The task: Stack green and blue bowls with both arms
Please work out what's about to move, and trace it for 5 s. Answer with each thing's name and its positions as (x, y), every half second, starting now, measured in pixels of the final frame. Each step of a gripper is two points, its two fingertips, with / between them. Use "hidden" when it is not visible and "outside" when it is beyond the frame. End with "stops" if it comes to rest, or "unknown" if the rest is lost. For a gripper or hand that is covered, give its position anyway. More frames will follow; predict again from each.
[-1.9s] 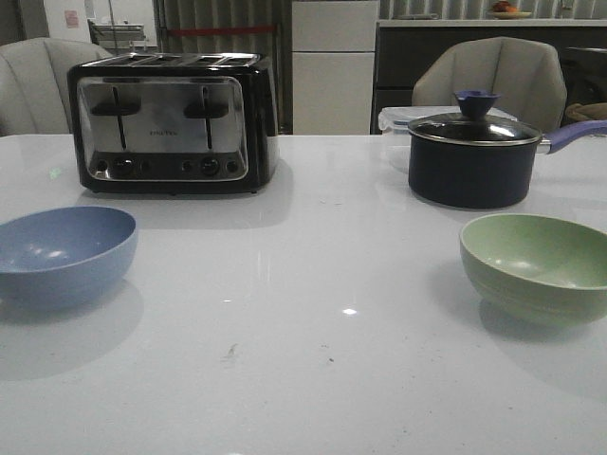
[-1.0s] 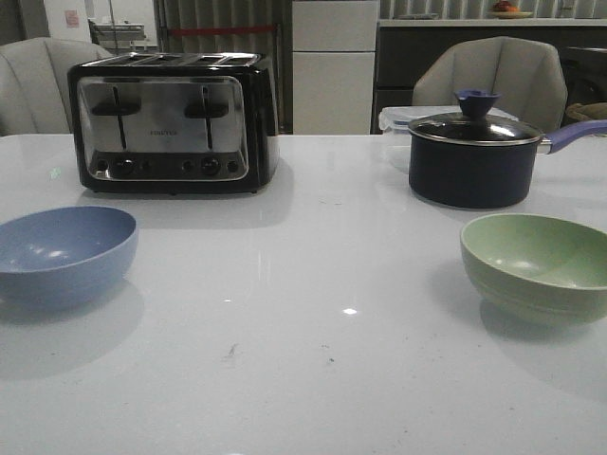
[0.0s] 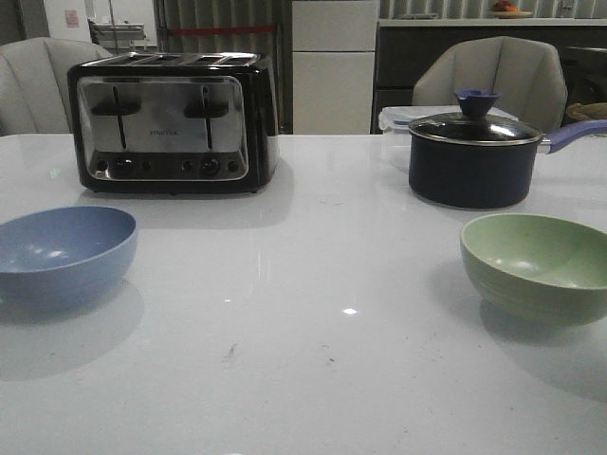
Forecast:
green bowl: (541, 270) (541, 270) (541, 270) (489, 260) (406, 245) (336, 245) (310, 306) (308, 311) stops
robot's left gripper: outside outside outside outside outside outside outside outside outside outside outside/(30, 241)
robot's right gripper: outside outside outside outside (584, 251)/outside (371, 248)/(390, 245) (347, 286)/(383, 277) (436, 113)/(486, 102) (576, 210)/outside stops

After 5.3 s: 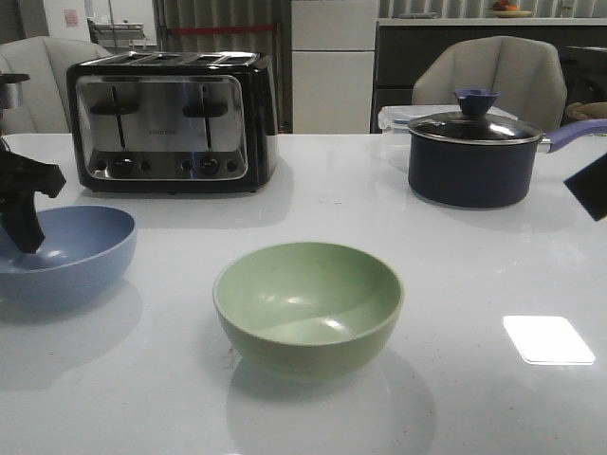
blue bowl: (60, 258) (63, 252) (151, 164) (298, 191) (309, 269) (309, 280) stops
robot's left gripper: outside/(32, 254) outside/(6, 239) (97, 141)/(109, 142) (237, 164)/(249, 166) (251, 243)/(262, 247) (248, 244)/(272, 253) (204, 94)/(234, 101) outside outside outside outside
robot's right gripper: (579, 211)/outside (579, 211)/outside (579, 211)/outside (579, 211)/outside (579, 211)/outside (579, 211)/outside (579, 211)/outside (579, 211)/outside (579, 211)/outside (596, 202)/outside (596, 202)/outside

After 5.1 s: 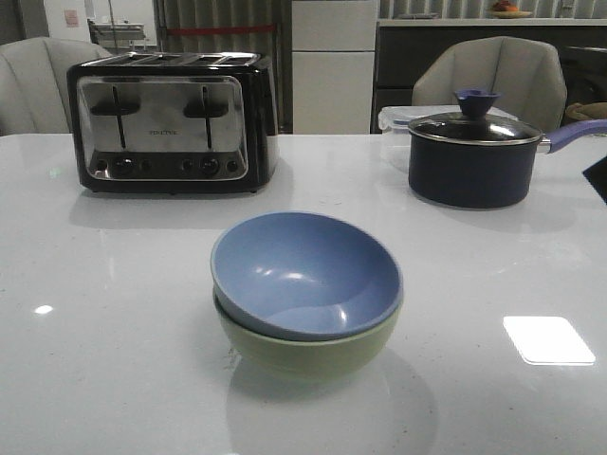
robot's right gripper: (596, 202)/outside (596, 202)/outside (596, 204)/outside (596, 204)/outside (596, 204)/outside (605, 204)/outside outside outside outside outside unknown

